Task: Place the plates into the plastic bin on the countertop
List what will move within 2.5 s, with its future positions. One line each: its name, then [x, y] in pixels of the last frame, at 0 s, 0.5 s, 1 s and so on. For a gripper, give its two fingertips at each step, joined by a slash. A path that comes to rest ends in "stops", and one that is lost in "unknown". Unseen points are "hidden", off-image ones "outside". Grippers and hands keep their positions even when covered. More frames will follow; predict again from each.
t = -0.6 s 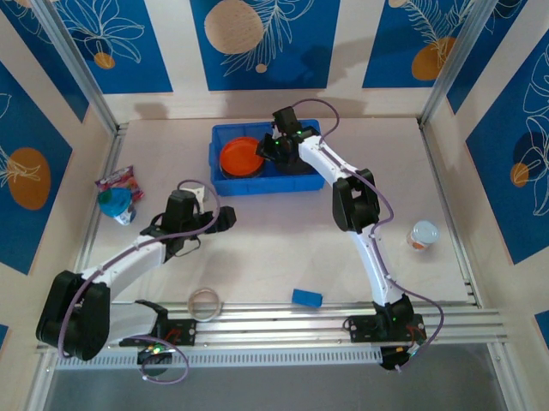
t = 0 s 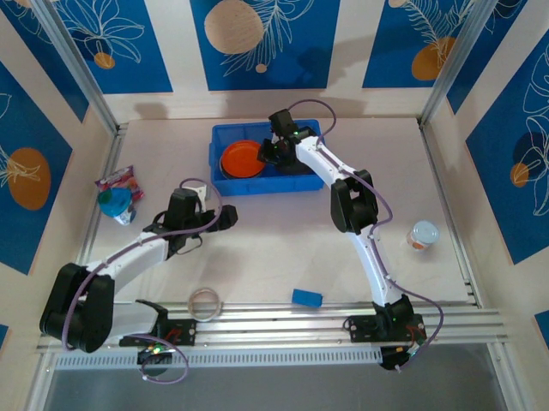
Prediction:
robot's left gripper: [210, 217]/[233, 213] [205, 207]/[231, 203] [187, 198]/[217, 198] [148, 204]/[180, 202] [153, 203]/[183, 201] [155, 197]/[185, 195]
robot's right gripper: [262, 159]/[269, 161] [268, 158]/[279, 159] [298, 191]/[327, 191] [312, 202]/[343, 197] [346, 189]/[377, 190] [354, 194]/[383, 196]

